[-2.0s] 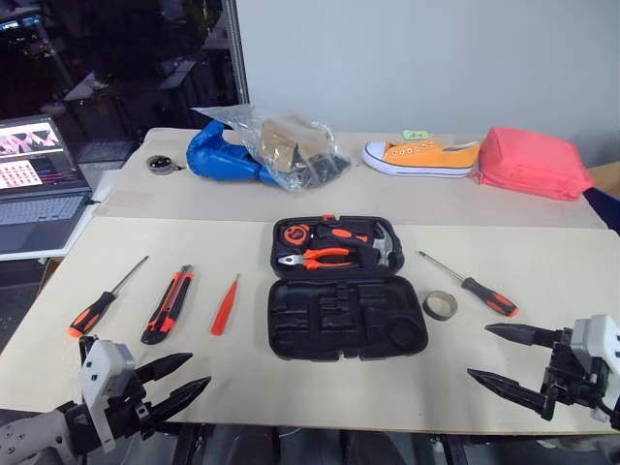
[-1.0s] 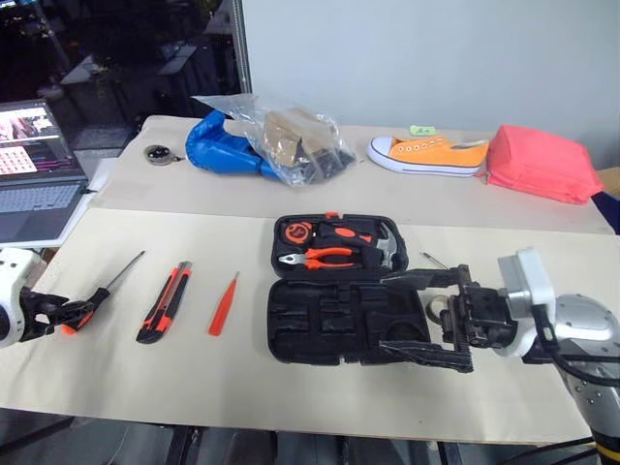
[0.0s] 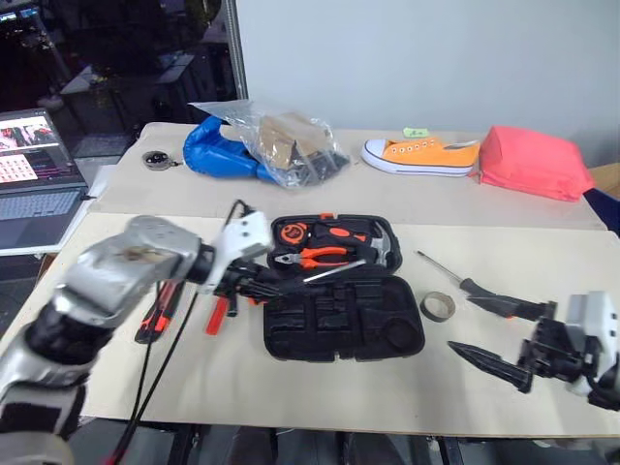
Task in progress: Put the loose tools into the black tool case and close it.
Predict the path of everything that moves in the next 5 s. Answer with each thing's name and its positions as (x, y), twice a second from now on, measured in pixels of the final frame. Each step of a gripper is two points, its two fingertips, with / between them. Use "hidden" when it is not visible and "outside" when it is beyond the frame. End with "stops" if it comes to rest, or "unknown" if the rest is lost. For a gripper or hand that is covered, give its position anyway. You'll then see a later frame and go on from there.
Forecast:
black tool case: (341, 289) (338, 289) (334, 285) stops
black and orange screwdriver: (306, 281) (317, 289) (314, 287) (314, 280) stops
black and orange screwdriver: (470, 285) (464, 283) (467, 284) (472, 285) (476, 289) (472, 286) (467, 284) (439, 272) (410, 261) (368, 272) (355, 288)
orange and black utility knife: (163, 303) hidden hidden (168, 305) (176, 303) (171, 304) stops
left gripper: (282, 284)/(284, 293) (307, 286)/(306, 295) (304, 284)/(301, 293) (301, 255)/(302, 261) (318, 278)/(319, 284) (308, 265)/(317, 281) (310, 262)/(323, 295) (296, 257)/(312, 295) (282, 252)/(301, 294) (246, 261)/(266, 308) (237, 270)/(255, 321)
right gripper: (466, 298)/(448, 342) (482, 293)/(461, 338) (481, 286)/(459, 333) (474, 288)/(451, 334) (473, 294)/(450, 338) (482, 286)/(454, 321) (494, 271)/(464, 299) (469, 268)/(448, 292) (445, 264)/(433, 285) (405, 273)/(401, 291) (388, 286)/(385, 302)

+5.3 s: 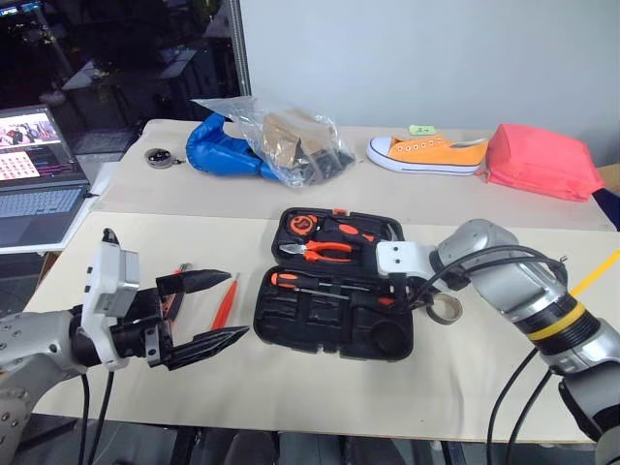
orange voltage tester: (225, 305) (221, 307) (221, 309) (220, 308) (221, 307) (222, 304) (226, 287) (268, 278) (300, 294) (303, 301) (302, 299)
left gripper: (232, 275)/(249, 328) (235, 279)/(252, 331) (231, 282)/(250, 332) (185, 285)/(215, 314) (181, 284)/(217, 297) (206, 299)/(226, 306) (217, 290)/(230, 295) (259, 275)/(265, 286) (290, 286)/(290, 300) (294, 293)/(293, 307) (294, 291)/(293, 305)
right gripper: (378, 294)/(376, 309) (357, 283)/(353, 289) (344, 291)/(342, 297) (355, 281)/(353, 315) (371, 279)/(369, 337) (385, 282)/(381, 341) (389, 282)/(384, 339) (393, 289)/(387, 346) (413, 299)/(404, 355) (426, 304)/(416, 359) (428, 304)/(418, 359)

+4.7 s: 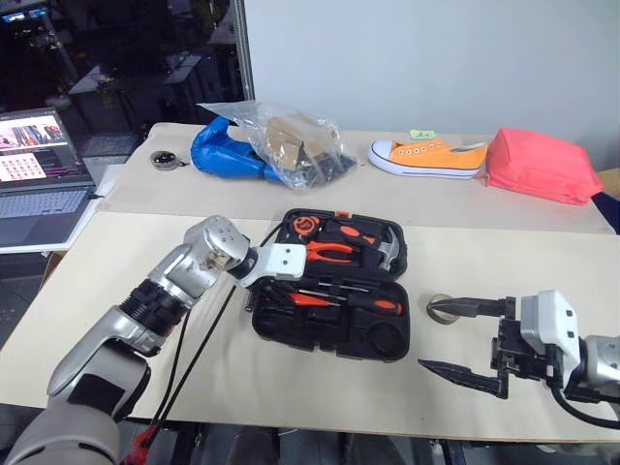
orange and black utility knife: hidden hidden hidden hidden (172, 306) hidden (170, 303) (186, 303) (256, 317) (311, 326) (308, 325)
left gripper: (294, 292)/(293, 305) (294, 291)/(293, 304) (308, 281)/(309, 287) (306, 281)/(307, 286) (283, 277)/(285, 282) (221, 258)/(232, 262) (151, 295)/(183, 299) (178, 308)/(192, 313) (243, 316)/(249, 330) (294, 321)/(294, 341) (291, 314)/(289, 333)
right gripper: (427, 305)/(418, 361) (428, 303)/(418, 358) (423, 294)/(413, 348) (421, 297)/(411, 351) (421, 302)/(411, 356) (416, 296)/(406, 351) (407, 297)/(398, 352) (412, 302)/(403, 357) (438, 310)/(427, 364) (459, 316)/(446, 370) (457, 310)/(444, 365)

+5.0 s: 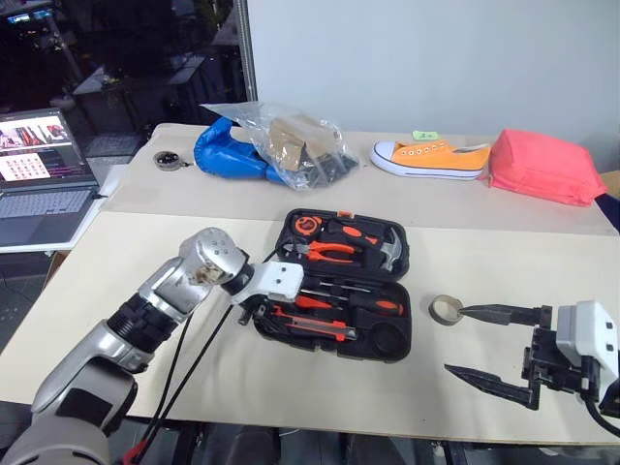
roll of tape: (445, 310) (445, 310) (445, 310) (442, 310) (445, 310) (443, 309) (425, 313) (387, 341) (391, 338) (388, 339) (390, 343)
left gripper: (291, 314)/(289, 333) (307, 318)/(308, 344) (305, 309)/(306, 314) (302, 309)/(304, 317) (302, 286)/(306, 310) (314, 278)/(322, 325) (311, 284)/(316, 335) (306, 286)/(313, 337) (303, 281)/(311, 331) (245, 227)/(270, 243) (281, 231)/(286, 238)
right gripper: (457, 310)/(444, 365) (455, 307)/(442, 363) (449, 304)/(434, 358) (456, 308)/(440, 360) (464, 302)/(444, 339) (441, 302)/(430, 324) (420, 315)/(415, 324) (385, 345)/(377, 357) (389, 340)/(384, 354) (392, 246)/(386, 263) (390, 242)/(389, 250)

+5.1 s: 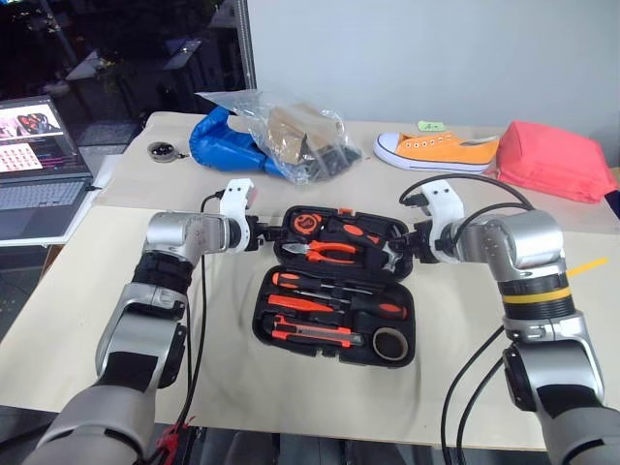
black tool case: (338, 287) (338, 285) (336, 285) (337, 276) (338, 252) (326, 294) (320, 298) (313, 268) (310, 257) stops
black and orange screwdriver: (321, 286) (322, 284) (321, 284) (321, 279) (320, 262) (313, 275) hidden hidden hidden hidden hidden
black and orange screwdriver: (352, 302) (352, 300) (351, 299) (351, 294) (349, 278) (341, 292) hidden hidden hidden hidden hidden
orange voltage tester: (304, 304) (305, 302) (303, 301) (304, 297) (305, 281) (295, 291) hidden hidden hidden hidden hidden
orange and black utility knife: (316, 332) (316, 330) (315, 328) (316, 323) (316, 307) (303, 317) hidden hidden hidden hidden hidden
roll of tape: (390, 344) (389, 341) (387, 339) (388, 333) (385, 313) (372, 329) hidden hidden hidden hidden hidden
left gripper: (289, 232)/(289, 237) (288, 231)/(288, 237) (288, 232)/(288, 237) (285, 226)/(286, 232) (271, 213)/(273, 218) (236, 256)/(241, 268) (218, 282)/(226, 307) (255, 297)/(262, 330) (278, 288)/(287, 318) (283, 287)/(294, 316) (284, 288)/(295, 317)
right gripper: (389, 241)/(389, 248) (399, 243)/(399, 249) (403, 245)/(403, 252) (404, 237)/(404, 244) (416, 225)/(414, 231) (424, 304)/(420, 312) (424, 330)/(419, 342) (379, 278)/(376, 284) (361, 276)/(346, 290) (353, 285)/(325, 303) (350, 287)/(325, 297)

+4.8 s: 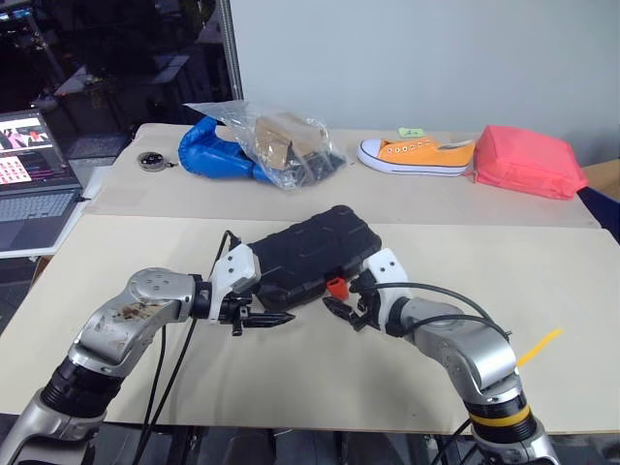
black tool case: (309, 258) (311, 258) (310, 258) (307, 256) (304, 254) (299, 253) (296, 253) (296, 253) (295, 254) (291, 255) (289, 256)
left gripper: (284, 288)/(295, 317) (284, 288)/(295, 317) (284, 288)/(294, 318) (288, 307)/(294, 332) (288, 291)/(297, 314) (285, 276)/(294, 297) (284, 270)/(292, 289) (285, 271)/(293, 289) (285, 272)/(292, 290) stops
right gripper: (350, 287)/(323, 298) (350, 288)/(329, 295) (348, 283)/(326, 290) (355, 276)/(337, 289) (339, 282)/(330, 289) (329, 283)/(324, 289) (325, 282)/(321, 287) (321, 267)/(318, 272) (318, 261)/(315, 265) (315, 263)/(312, 268) (312, 263)/(309, 267)

